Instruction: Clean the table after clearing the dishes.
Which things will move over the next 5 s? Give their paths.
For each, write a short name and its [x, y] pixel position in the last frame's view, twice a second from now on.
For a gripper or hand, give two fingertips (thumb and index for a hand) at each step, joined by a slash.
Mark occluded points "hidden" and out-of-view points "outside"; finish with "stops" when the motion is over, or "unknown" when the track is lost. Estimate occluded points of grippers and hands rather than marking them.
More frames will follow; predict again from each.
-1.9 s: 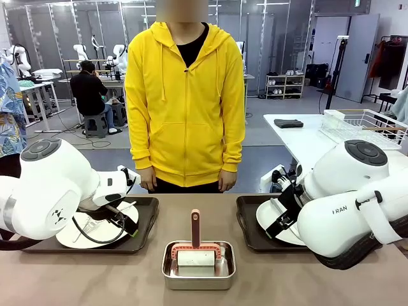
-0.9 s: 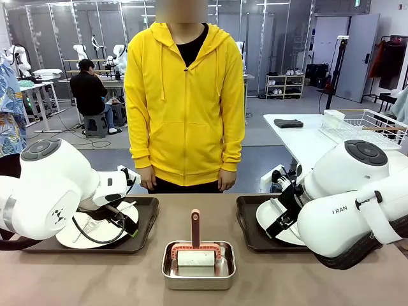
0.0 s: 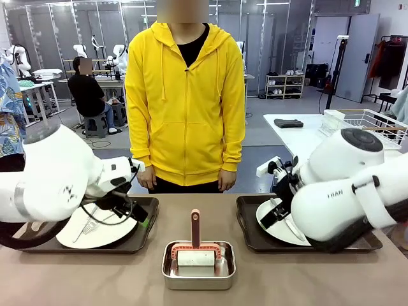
hand on the left: [156, 185]/[153, 190] [156, 185]/[153, 190] [156, 185]/[153, 190] [156, 185]/[153, 191] [154, 185]/[152, 191] [152, 185]/[149, 191] [152, 186]/[150, 191] [152, 186]/[150, 191] [153, 187]/[150, 192] [158, 190]/[154, 194] [190, 180]/[190, 186]
hand on the right: [219, 187]/[221, 191] [219, 187]/[221, 191] [219, 187]/[221, 191] [218, 187]/[221, 192] [217, 187]/[219, 193] [214, 187]/[217, 192] [215, 188]/[217, 192] [215, 188]/[218, 193] [216, 187]/[218, 192] [218, 179]/[221, 184] [249, 172]/[254, 176]
robot's left gripper: [145, 223]/[124, 213] [136, 196]/[120, 198] [122, 169]/[122, 188] [119, 172]/[123, 194] [117, 172]/[121, 194] [78, 156]/[91, 179] outside/[18, 189] outside outside stops
robot's right gripper: [286, 212]/[264, 226] [282, 195]/[264, 195] [292, 200]/[282, 185] [280, 188]/[276, 166] [283, 191]/[279, 169] [303, 187]/[303, 163] [377, 181]/[389, 154] outside stops

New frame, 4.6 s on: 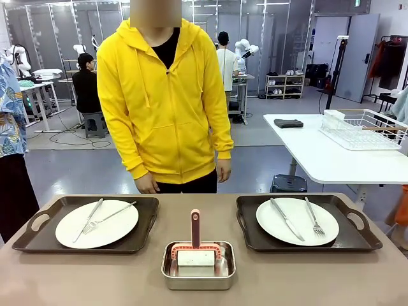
brown tray: [306, 223] [306, 223] [306, 223] [303, 221] [290, 210] [277, 193] [286, 164] [293, 148] [299, 141] [304, 139] [308, 138]
white plate: [297, 221] [297, 221] [297, 221] [295, 219] [285, 206] [275, 190] [284, 162] [291, 145] [297, 138] [302, 138] [305, 137]
silver knife: [287, 220] [287, 220] [287, 220] [285, 218] [277, 207] [270, 191] [281, 164] [289, 147] [296, 140] [301, 139] [305, 138]
silver fork: [314, 217] [314, 217] [314, 217] [311, 214] [296, 199] [279, 181] [284, 156] [289, 141] [295, 135] [300, 135] [304, 135]
hand on the left: [159, 190]/[154, 194] [198, 177]/[199, 184] [232, 196]/[229, 207] [239, 202]/[234, 211] [230, 199]/[229, 210] [230, 196]/[232, 204] [258, 173]/[258, 180] [278, 153]/[278, 159] [291, 147]/[290, 153] [281, 152]/[278, 158] [276, 152]/[271, 159]
hand on the right: [219, 178]/[221, 182] [256, 170]/[262, 175] [330, 187]/[341, 192] [328, 198]/[339, 198] [300, 183]/[310, 182] [271, 167]/[279, 166] [266, 146]/[271, 145] [267, 135]/[271, 134] outside outside outside
robot's right gripper: outside outside outside outside outside outside [407, 175]/outside [367, 153]/[366, 132] [310, 145]/[299, 142] [276, 171]/[268, 179] [273, 179]/[268, 190]

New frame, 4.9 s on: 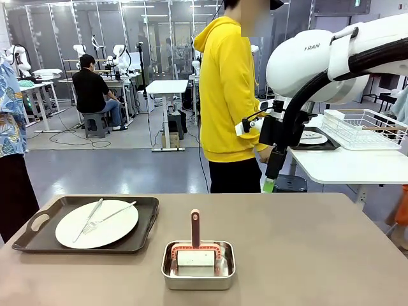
dark gray cloth: hidden hidden hidden [302, 116] [305, 125] hidden hidden hidden hidden hidden hidden
hand on the left: [273, 156]/[268, 163] [287, 139]/[282, 144] [301, 122]/[297, 126] [307, 106]/[305, 118] [307, 120]/[302, 125] outside outside outside outside outside outside
robot's right gripper: [273, 180]/[267, 191] [274, 178]/[268, 188] [246, 179]/[244, 192] [219, 180]/[219, 198] [211, 186]/[209, 205] [202, 202]/[200, 223] [200, 210]/[196, 232] [197, 212]/[193, 234] [196, 217]/[193, 236] [195, 224]/[193, 232] [195, 230]/[195, 231]

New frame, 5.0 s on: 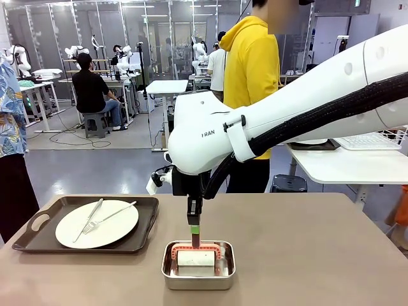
pink lint roller: [196, 245] [196, 244] [203, 217] [210, 200] [215, 196] [221, 192] [226, 193] [236, 201] [242, 208] [241, 212] [244, 216]
silver knife: [305, 138] [305, 138] [305, 138] [305, 135] [305, 127] [306, 118] hidden hidden hidden hidden hidden
dark gray cloth: hidden hidden hidden [303, 111] [306, 113] [309, 115] hidden [334, 124] hidden hidden hidden
hand on the right: outside outside outside [316, 106]/[321, 104] [309, 107]/[313, 105] [301, 108]/[306, 106] outside outside outside outside outside
robot's right gripper: [195, 230]/[195, 231] [195, 229]/[195, 230] [201, 199]/[200, 203] [218, 175]/[216, 178] [216, 175]/[213, 178] [230, 168]/[226, 170] [237, 177]/[231, 176] [247, 188]/[241, 187] [254, 194]/[248, 193] [250, 196]/[244, 195] [254, 203]/[248, 201]

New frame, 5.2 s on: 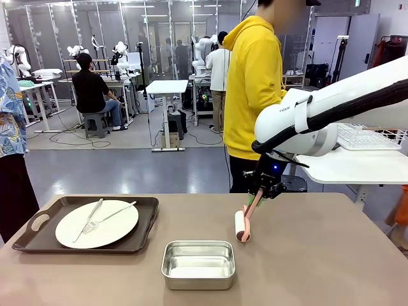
pink lint roller: [246, 218] [263, 220] [279, 221] [298, 222] [322, 222] [345, 223] [363, 224] stops
white plate: hidden hidden hidden [305, 137] [306, 137] [307, 132] [308, 120] [308, 118] [308, 117] [306, 116] [306, 115]
dark gray cloth: hidden hidden hidden [300, 121] [311, 125] [310, 117] [317, 117] [307, 119] [310, 117] [312, 120] [315, 113]
hand on the left: outside outside outside [309, 117]/[307, 125] [312, 119]/[310, 128] [315, 112]/[314, 122] [326, 116]/[326, 122] [312, 116]/[315, 122] [314, 115]/[317, 121] [314, 117]/[318, 122] [319, 110]/[323, 116]
hand on the right: outside outside outside [296, 112]/[302, 109] outside [285, 126]/[289, 124] outside outside outside outside outside
robot's right gripper: [257, 205]/[251, 203] [261, 207]/[255, 205] [287, 208]/[281, 206] [309, 209]/[302, 207] [335, 209]/[329, 207] [357, 209]/[350, 208] [368, 210]/[360, 210] stops

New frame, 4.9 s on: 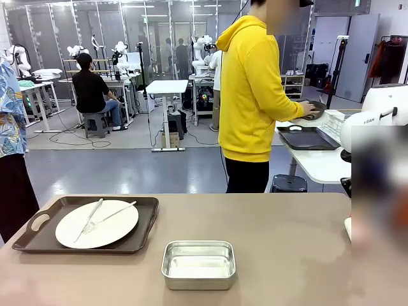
pink lint roller: [363, 224] [357, 213] [330, 192] [265, 192] [226, 210] [222, 212] [211, 221] [199, 231] [194, 237] [198, 240] [198, 244]
white plate: [305, 114] [316, 104] [337, 81] hidden hidden hidden hidden hidden hidden hidden hidden
dark gray cloth: [311, 110] [316, 119] [303, 119] hidden hidden hidden hidden hidden hidden hidden hidden
hand on the left: [314, 106]/[319, 112] [321, 118]/[323, 125] [307, 122]/[309, 129] outside outside outside outside outside outside [276, 156]/[270, 162] [277, 153]/[271, 159]
robot's right gripper: [366, 209]/[359, 208] [367, 206]/[359, 206] [340, 171]/[333, 173] [268, 175]/[265, 179] [222, 194]/[220, 200] [222, 194]/[220, 200] [207, 214]/[206, 221] [195, 222]/[194, 228] [192, 221]/[192, 226] [196, 225]/[195, 230] [196, 228]/[196, 233]

